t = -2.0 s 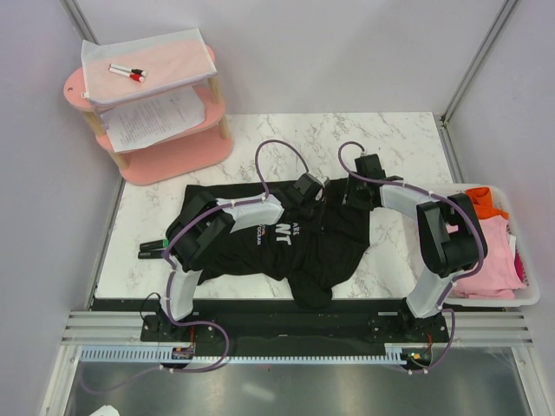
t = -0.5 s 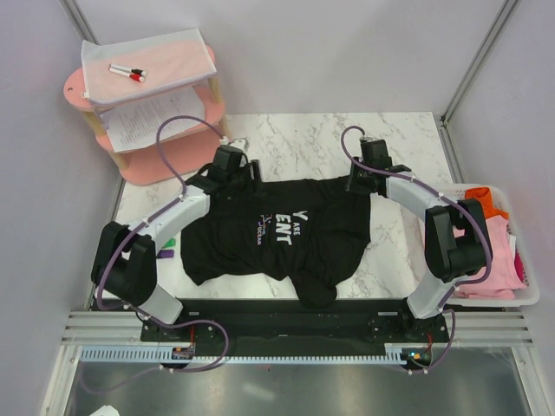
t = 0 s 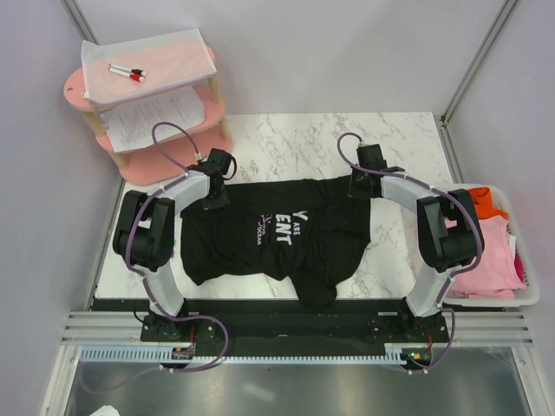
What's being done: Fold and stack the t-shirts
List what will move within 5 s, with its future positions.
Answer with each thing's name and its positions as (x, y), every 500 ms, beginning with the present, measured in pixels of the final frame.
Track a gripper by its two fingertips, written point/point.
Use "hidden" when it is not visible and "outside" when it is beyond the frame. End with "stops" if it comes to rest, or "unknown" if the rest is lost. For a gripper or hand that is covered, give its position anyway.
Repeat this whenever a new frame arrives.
black printed t-shirt: (279, 232) (280, 230) (281, 216) (283, 213) stops
robot's left gripper: (215, 208)/(215, 208) (200, 209)/(200, 209) (199, 198)/(199, 198) (199, 195)/(199, 195) (197, 221)/(219, 213) (203, 258)/(224, 249) (202, 260)/(223, 251) (201, 261)/(222, 252) (201, 261)/(222, 252) (212, 258)/(235, 253) (220, 251)/(220, 251)
robot's right gripper: (352, 195)/(352, 195) (358, 192)/(358, 192) (359, 178)/(359, 178) (355, 171)/(356, 171) (339, 198)/(363, 204) (344, 253)/(364, 258) (342, 262)/(347, 263) (349, 257)/(349, 257) (352, 269)/(368, 273) (361, 274)/(367, 275) (354, 255)/(359, 256)

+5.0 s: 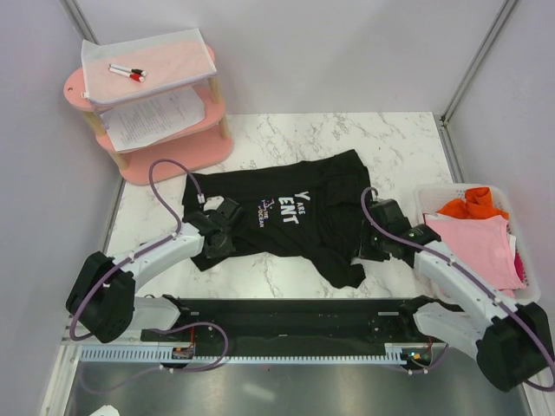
robot's left gripper: (220, 251)/(220, 251) (203, 250)/(203, 250) (201, 259)/(201, 259) (196, 261)/(196, 261) (202, 263)/(202, 263) (206, 223)/(206, 223) (205, 229)/(205, 229) (200, 229)/(200, 229) (196, 230)/(196, 230) (204, 249)/(204, 249) (200, 261)/(200, 261)
robot's right gripper: (354, 255)/(359, 256) (345, 226)/(350, 226) (356, 214)/(361, 214) (358, 209)/(363, 210) (351, 206)/(356, 206) (333, 219)/(333, 219) (341, 237)/(341, 237) (356, 253)/(356, 253) (349, 232)/(349, 232) (302, 205)/(302, 205) (298, 201)/(298, 201)

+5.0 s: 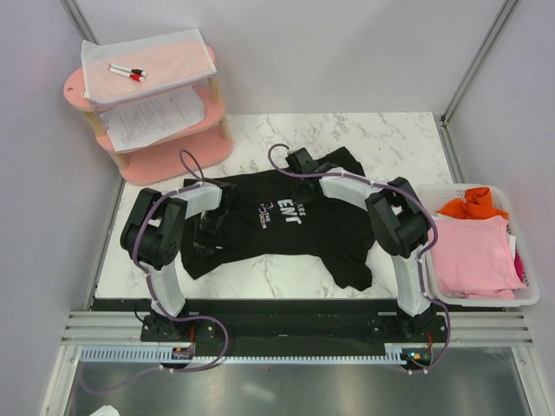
robot's left gripper: (200, 261)/(200, 261) (191, 264)/(191, 264) (211, 231)/(211, 231) (301, 220)/(301, 220) (349, 244)/(349, 244) (344, 249)/(344, 249) (334, 242)/(341, 243) (312, 232)/(330, 232) (312, 229)/(329, 228) (307, 230)/(324, 229) (304, 226)/(319, 224)
robot's right gripper: (298, 201)/(298, 201) (305, 194)/(305, 194) (309, 188)/(313, 188) (360, 207)/(360, 207) (359, 198)/(359, 198) (363, 197)/(363, 197) (336, 231)/(362, 231) (350, 282)/(362, 284) (351, 286)/(361, 287) (344, 276)/(351, 277) (346, 278)/(346, 278)

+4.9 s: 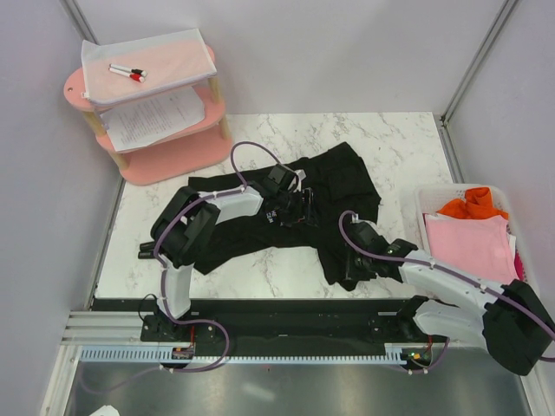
black printed t-shirt: (290, 211) (290, 211) (288, 211) (288, 211) (288, 211) (289, 212) (289, 213) (290, 214) (294, 219) stops
robot's left gripper: (303, 228)/(318, 225) (304, 226)/(319, 222) (300, 228)/(316, 225) (286, 233)/(303, 231) (267, 222)/(285, 219) (247, 222)/(265, 219) (225, 225)/(242, 220) (219, 230)/(234, 224) (214, 238)/(229, 233) (218, 242)/(218, 242) (219, 264)/(219, 264)
robot's right gripper: (345, 277)/(345, 277) (353, 292)/(353, 292) (337, 275)/(357, 274) (333, 271)/(334, 271) (333, 274)/(333, 274) (353, 274)/(353, 274) (323, 275)/(323, 275) (325, 278)/(325, 278) (351, 289)/(351, 289) (329, 264)/(329, 263) (299, 229)/(300, 228)

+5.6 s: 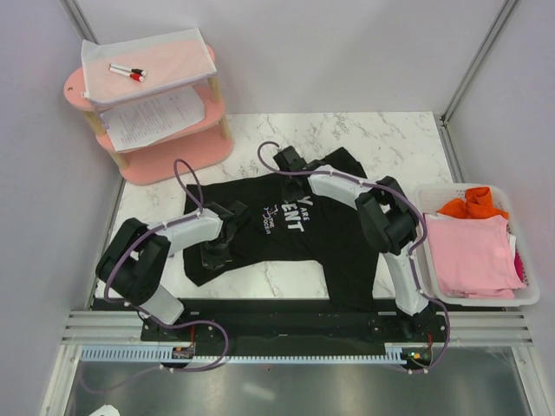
black printed t-shirt: (292, 224) (295, 213) (296, 212) (296, 212) (296, 212) (296, 212) (296, 212) (295, 211) (293, 207) (291, 200) (290, 196)
robot's left gripper: (210, 270)/(210, 270) (212, 250)/(214, 249) (211, 245)/(221, 243) (199, 264)/(224, 253) (204, 266)/(227, 253) (203, 265)/(224, 249) (202, 264)/(224, 248) (211, 259)/(211, 259) (210, 245)/(210, 245) (206, 228)/(206, 228) (199, 227)/(199, 227)
robot's right gripper: (288, 199)/(290, 199) (290, 182)/(292, 182) (300, 202)/(325, 199) (334, 252)/(362, 252) (330, 287)/(356, 277) (327, 288)/(345, 278) (337, 291)/(340, 289) (339, 288)/(339, 288) (337, 258)/(337, 258) (344, 207)/(344, 207) (349, 175)/(349, 175)

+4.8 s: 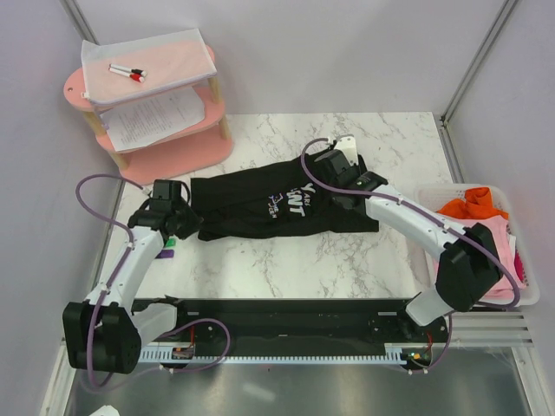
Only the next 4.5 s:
black printed t-shirt: (290, 197) (289, 195) (289, 194) (289, 190) (289, 188) (289, 187) (288, 187) (283, 182) (286, 187) (288, 191)
robot's left gripper: (200, 226)/(200, 226) (202, 226)/(202, 226) (202, 214)/(202, 214) (203, 204)/(203, 204) (188, 199)/(209, 182) (218, 190)/(218, 190) (213, 184)/(213, 184) (215, 197)/(215, 197) (241, 226)/(241, 226) (257, 234)/(257, 234)
robot's right gripper: (349, 185)/(349, 185) (350, 166)/(350, 166) (334, 148)/(335, 148) (343, 146)/(343, 146) (329, 145)/(355, 145) (353, 160)/(353, 160) (345, 187)/(345, 187) (344, 169)/(344, 169) (325, 149)/(325, 149) (320, 148)/(320, 148)

